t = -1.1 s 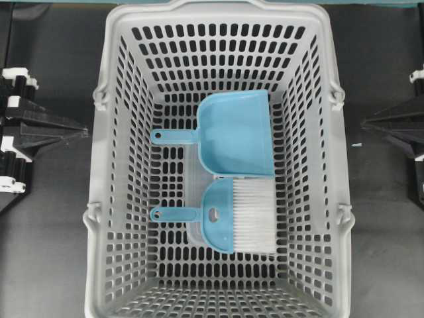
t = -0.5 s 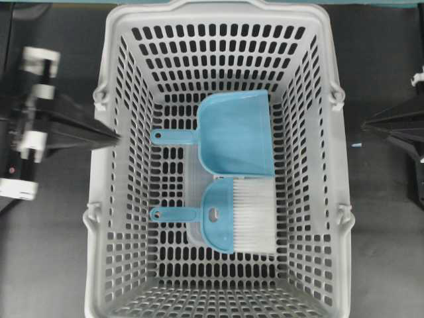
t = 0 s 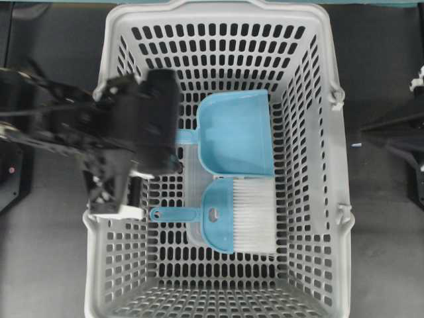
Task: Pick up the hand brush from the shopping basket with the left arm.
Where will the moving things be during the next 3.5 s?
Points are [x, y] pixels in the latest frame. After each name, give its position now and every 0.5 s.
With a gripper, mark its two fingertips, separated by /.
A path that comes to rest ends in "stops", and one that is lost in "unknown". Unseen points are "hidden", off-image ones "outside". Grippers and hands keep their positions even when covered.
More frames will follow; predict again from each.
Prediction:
blue hand brush with white bristles: [224, 215] [224, 215] [224, 215] [224, 215] [224, 211] [231, 193] [237, 174] [241, 164]
robot's left gripper: [180, 166]/[179, 173] [187, 175]/[181, 227] [180, 191]/[178, 238] [177, 194]/[176, 239] [176, 207]/[176, 223] [180, 206]/[178, 222] [180, 180]/[178, 200] [187, 164]/[185, 184]
robot's right gripper: [373, 146]/[371, 128] [376, 164]/[370, 110] [374, 166]/[368, 112] [373, 167]/[367, 115] [373, 167]/[367, 115] [373, 167]/[367, 116] [373, 167]/[367, 116] [377, 166]/[370, 114]

